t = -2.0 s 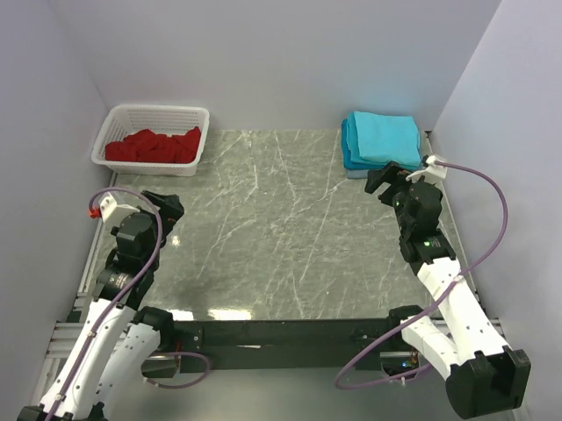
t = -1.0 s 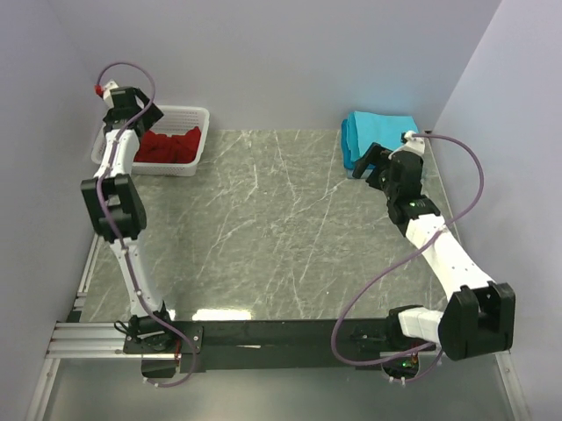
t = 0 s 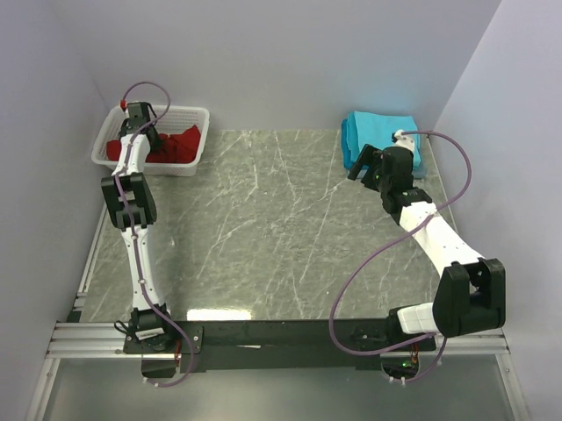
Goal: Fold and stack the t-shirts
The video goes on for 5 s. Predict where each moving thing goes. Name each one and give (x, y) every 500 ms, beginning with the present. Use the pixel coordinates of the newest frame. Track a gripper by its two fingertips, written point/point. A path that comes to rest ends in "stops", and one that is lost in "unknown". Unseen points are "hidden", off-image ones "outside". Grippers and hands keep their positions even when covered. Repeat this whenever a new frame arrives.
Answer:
red t-shirt: (156, 147) (163, 143) (172, 112) (232, 95) (246, 139) (258, 191) (258, 193) (256, 192) (255, 192) (263, 193) (280, 192)
robot's left gripper: (155, 147)/(156, 146) (159, 137)/(159, 137) (151, 67)/(152, 67) (205, 33)/(205, 33) (232, 50)/(232, 50) (267, 149)/(291, 152) (187, 208)/(211, 193) (172, 227)/(190, 206) (173, 225)/(190, 203) (180, 223)/(197, 202) (189, 214)/(204, 196)
robot's right gripper: (352, 168)/(378, 177) (351, 167)/(376, 176) (352, 164)/(377, 172) (356, 158)/(382, 166) (359, 161)/(385, 168) (357, 164)/(383, 171) (300, 192)/(327, 187) (274, 239)/(296, 229) (287, 226)/(287, 226) (355, 212)/(355, 212) (385, 210)/(385, 210)

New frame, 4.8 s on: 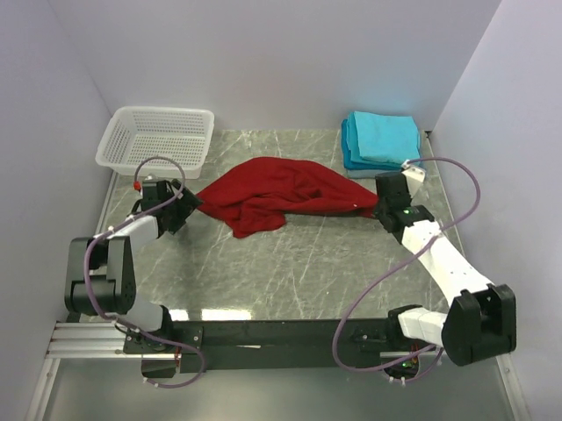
red t-shirt: (279, 192) (283, 193) (286, 194) (295, 174) (283, 176) (266, 219) (251, 254) (252, 254) (256, 254) (298, 242) (332, 234)
robot's left gripper: (186, 220)/(202, 201) (207, 202)/(221, 189) (217, 195)/(217, 195) (172, 106)/(172, 106) (49, 87)/(49, 87) (115, 118)/(115, 117) (144, 205)/(164, 181) (194, 201)/(214, 184) (198, 211)/(219, 196) (190, 209)/(211, 194) (183, 228)/(204, 210)
robot's right gripper: (385, 210)/(385, 210) (382, 212)/(382, 212) (381, 207)/(381, 207) (426, 142)/(426, 142) outside (449, 105)/(449, 105) (355, 175)/(375, 179) (304, 215)/(324, 214) (279, 266)/(298, 262) (336, 222)/(355, 229) (379, 199)/(398, 209)

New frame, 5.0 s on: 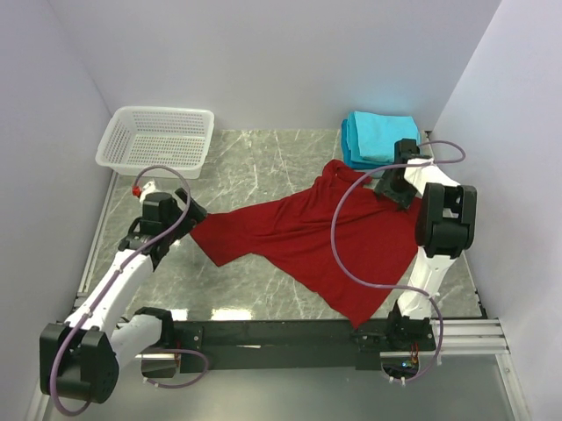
red t-shirt: (332, 234) (333, 235) (334, 235) (323, 238) (315, 241) (299, 243) (292, 238) (290, 236) (290, 236) (287, 225) (281, 184)
robot's left gripper: (183, 228)/(204, 210) (186, 240)/(200, 228) (193, 225)/(195, 223) (180, 237)/(180, 237) (179, 247)/(179, 247) (196, 236)/(196, 236) (201, 224)/(201, 224) (200, 221)/(200, 221) (198, 222)/(198, 222) (195, 219)/(195, 219) (174, 141)/(174, 141)
robot's right gripper: (379, 199)/(398, 209) (384, 185)/(404, 196) (378, 191)/(399, 202) (352, 203)/(373, 210) (312, 201)/(332, 202) (255, 201)/(274, 197) (274, 197)/(295, 191) (321, 297)/(343, 288) (336, 321)/(347, 317) (345, 286)/(345, 286) (371, 160)/(371, 160)

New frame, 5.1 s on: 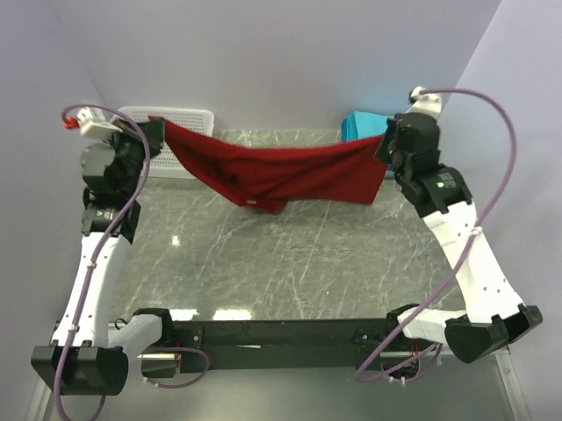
red t-shirt: (279, 170) (246, 149) (242, 225) (277, 250) (277, 252) (279, 249) (281, 253) (282, 264) stops
robot's left gripper: (162, 119)/(162, 119) (96, 63)/(96, 63) outside (128, 64)/(128, 64) (215, 146)/(215, 146) (226, 143)/(226, 143) (218, 162)/(218, 162) (203, 205)/(203, 205) (203, 223)/(203, 223) (208, 222)/(208, 222) (221, 205)/(221, 205)
robot's right gripper: (384, 139)/(384, 139) (432, 110)/(432, 110) (517, 151)/(517, 151) (424, 134)/(424, 134) (377, 180)/(377, 180) (375, 175)/(375, 175) (378, 176)/(378, 176) (381, 187)/(381, 187) (388, 210)/(389, 210) (353, 216)/(371, 215) (260, 241)/(272, 232)

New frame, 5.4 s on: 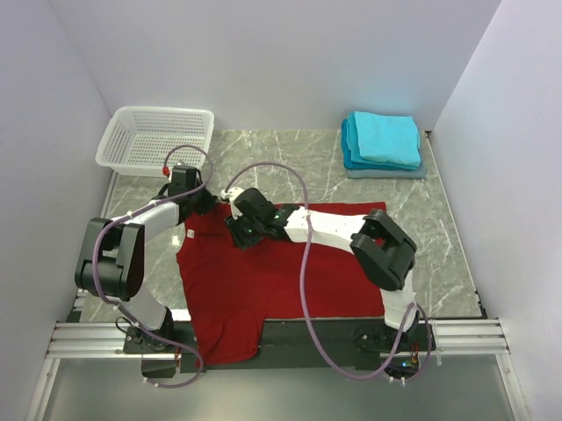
red t-shirt: (280, 268) (280, 268) (280, 268) (280, 268) (280, 268) (280, 268) (280, 268) (281, 268) (284, 264) (289, 256) (295, 241)
robot's left gripper: (219, 201)/(219, 201) (219, 206)/(219, 206) (217, 203)/(217, 203) (212, 209)/(212, 209) (205, 240)/(205, 240) (199, 269)/(203, 264) (193, 263)/(209, 239) (208, 228)/(227, 210) (219, 216)/(237, 199) (227, 208)/(246, 192) (238, 188)/(256, 173)
robot's right gripper: (235, 245)/(244, 238) (229, 250)/(237, 242) (234, 244)/(234, 244) (237, 242)/(237, 242) (245, 257)/(245, 257) (248, 274)/(250, 271) (253, 253)/(274, 237) (335, 204)/(359, 211) (353, 210)/(369, 217) (365, 203)/(382, 212) (375, 190)/(392, 199)

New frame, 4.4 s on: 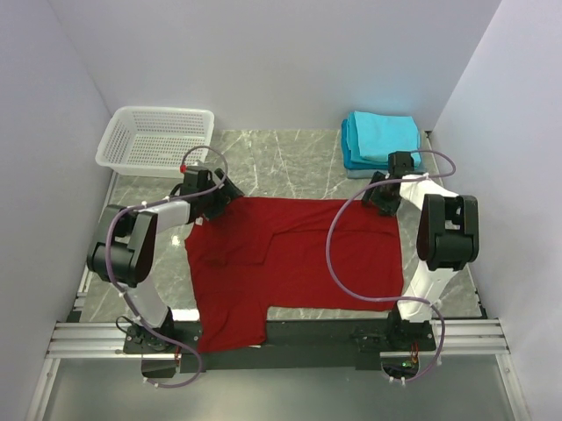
red t-shirt: (287, 259) (294, 244) (297, 238) (296, 237) (296, 236) (296, 236) (296, 236) (297, 234) (298, 232) stops
robot's left gripper: (225, 210)/(243, 194) (236, 191)/(254, 176) (236, 170)/(255, 156) (234, 227)/(258, 215) (236, 315)/(266, 307) (227, 315)/(244, 307) (235, 310)/(237, 309) (235, 296)/(235, 296) (236, 286)/(236, 286) (233, 285)/(233, 285) (237, 272)/(237, 272)
robot's right gripper: (363, 205)/(380, 214) (374, 194)/(391, 202) (380, 183)/(398, 192) (399, 173)/(420, 189) (396, 172)/(418, 191) (391, 173)/(411, 190) (390, 189)/(409, 208) (379, 243)/(398, 263) (374, 273)/(394, 293) (373, 284)/(390, 300) (379, 286)/(382, 290)

